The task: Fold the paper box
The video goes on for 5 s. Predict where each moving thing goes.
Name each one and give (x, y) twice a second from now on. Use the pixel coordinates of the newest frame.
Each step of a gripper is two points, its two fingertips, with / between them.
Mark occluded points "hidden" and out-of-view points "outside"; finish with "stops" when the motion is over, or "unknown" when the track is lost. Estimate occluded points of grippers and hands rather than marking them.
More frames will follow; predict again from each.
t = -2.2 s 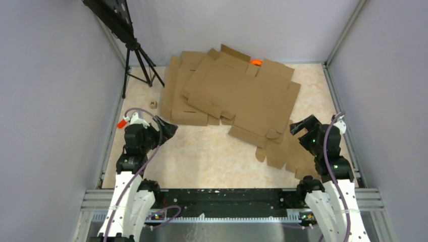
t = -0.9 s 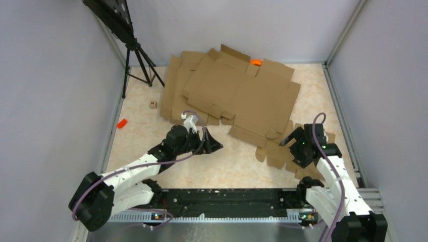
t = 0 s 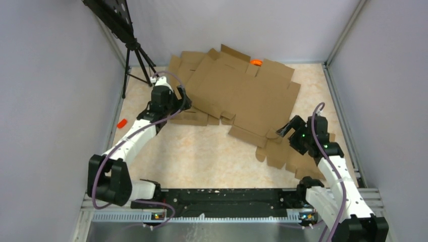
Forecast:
brown cardboard box blank: (241, 96) (241, 96) (240, 95) (238, 95) (235, 105) (233, 117) (233, 121) stops
robot's left gripper: (174, 107)/(190, 101) (176, 94)/(187, 89) (184, 93)/(184, 93) (184, 89)/(184, 89) (181, 135)/(181, 135) (185, 159)/(185, 159) (193, 160)/(195, 159) (182, 147)/(192, 142) (176, 143)/(187, 135) (181, 137)/(189, 131) (184, 139)/(192, 134)
robot's right gripper: (277, 132)/(290, 143) (279, 127)/(291, 137) (279, 128)/(292, 137) (277, 128)/(290, 137) (275, 127)/(288, 135) (262, 130)/(274, 136) (232, 132)/(243, 132) (224, 152)/(229, 151) (227, 162)/(231, 161) (229, 151)/(241, 147) (243, 148)/(258, 152)

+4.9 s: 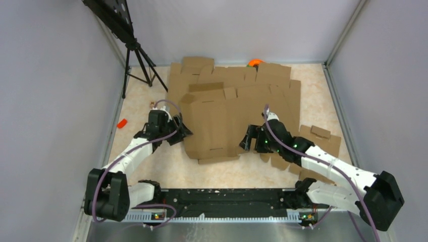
brown cardboard box blank: (235, 122) (235, 122) (235, 122) (234, 121) (231, 119) (228, 118) (228, 120) (228, 120) (237, 132) (241, 132) (242, 132)
robot's left gripper: (184, 138)/(192, 133) (185, 140)/(193, 135) (185, 141)/(193, 137) (190, 141)/(192, 140) (190, 138)/(190, 138) (182, 134)/(182, 134) (182, 137)/(182, 137) (182, 137)/(182, 137) (187, 140)/(187, 140) (190, 145)/(195, 142) (189, 147)/(196, 143)
robot's right gripper: (240, 144)/(256, 146) (246, 150)/(256, 157) (242, 143)/(243, 144) (242, 140)/(243, 141) (238, 151)/(251, 141) (235, 147)/(241, 132) (238, 153)/(237, 144) (236, 146)/(236, 145) (239, 155)/(239, 155) (236, 163)/(236, 147) (224, 164)/(226, 148)

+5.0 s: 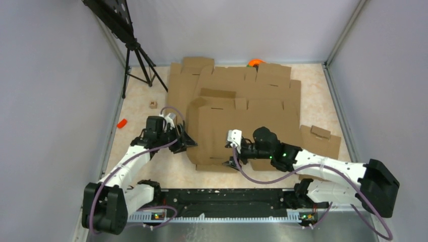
robot's left gripper: (191, 148)/(197, 144) (193, 146)/(199, 145) (194, 141)/(197, 140) (198, 140)/(204, 139) (201, 144)/(206, 143) (201, 144)/(205, 143) (202, 142)/(202, 142) (185, 141)/(185, 141) (185, 142)/(185, 142) (184, 143)/(184, 143) (183, 145)/(183, 145)
robot's right gripper: (222, 163)/(225, 147) (228, 133)/(243, 125) (240, 133)/(248, 133) (234, 141)/(241, 142) (232, 144)/(239, 144) (226, 154)/(234, 146) (251, 131)/(265, 130) (276, 123)/(291, 133) (279, 126)/(294, 137) (276, 124)/(291, 132) (267, 124)/(278, 129)

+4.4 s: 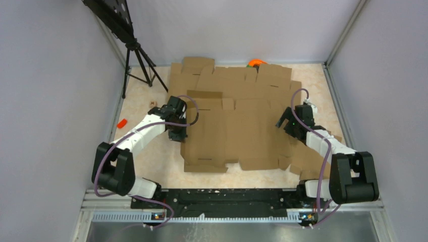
brown cardboard box blank: (236, 132) (236, 133) (236, 134) (240, 136) (242, 138) (246, 141) (250, 142) (252, 142) (253, 143) stops
robot's left gripper: (184, 141)/(184, 141) (183, 145)/(183, 145) (185, 146)/(185, 146) (191, 147)/(191, 147) (196, 150)/(196, 150) (205, 154)/(205, 154) (207, 153)/(207, 153) (207, 153)/(207, 153) (206, 154)/(206, 154) (203, 153)/(203, 153) (200, 152)/(207, 152)
robot's right gripper: (278, 124)/(294, 133) (268, 124)/(281, 130) (262, 121)/(271, 125) (269, 128)/(282, 134) (270, 132)/(278, 135) (267, 136)/(281, 140) (269, 135)/(288, 138) (276, 127)/(297, 130) (275, 122)/(293, 129) (295, 117)/(313, 128) (271, 125)/(284, 130)

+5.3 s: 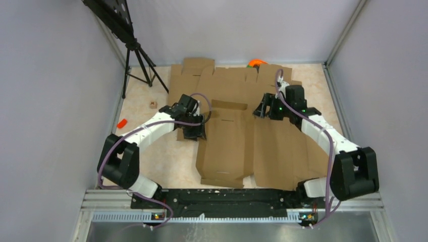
brown cardboard box blank: (254, 146) (255, 146) (256, 147) (258, 148) (260, 149) (262, 150) stops
robot's left gripper: (198, 139)/(206, 139) (204, 135)/(205, 135) (206, 136)/(207, 136) (209, 138)/(210, 138) (211, 141)/(212, 141) stops
robot's right gripper: (254, 113)/(265, 114) (251, 107)/(257, 108) (241, 112)/(245, 112) (239, 118)/(241, 118) (232, 120)/(234, 120) (230, 108)/(236, 106) (232, 109)/(238, 102) (232, 108)/(233, 107) (233, 108)/(233, 108) (234, 114)/(234, 114) (232, 121)/(234, 119)

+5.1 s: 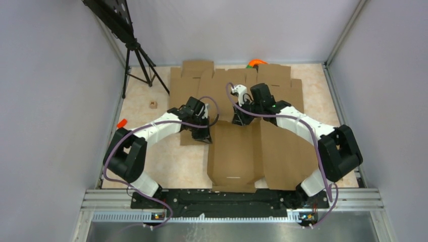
robot's left gripper: (212, 142)/(212, 142) (213, 141)/(213, 141) (210, 132)/(213, 132) (213, 123)/(218, 122) (217, 126)/(221, 125) (220, 125)/(222, 124) (207, 112)/(223, 114) (204, 107)/(214, 114) (205, 101)/(215, 112) (217, 112)/(221, 122) (217, 116)/(222, 126)

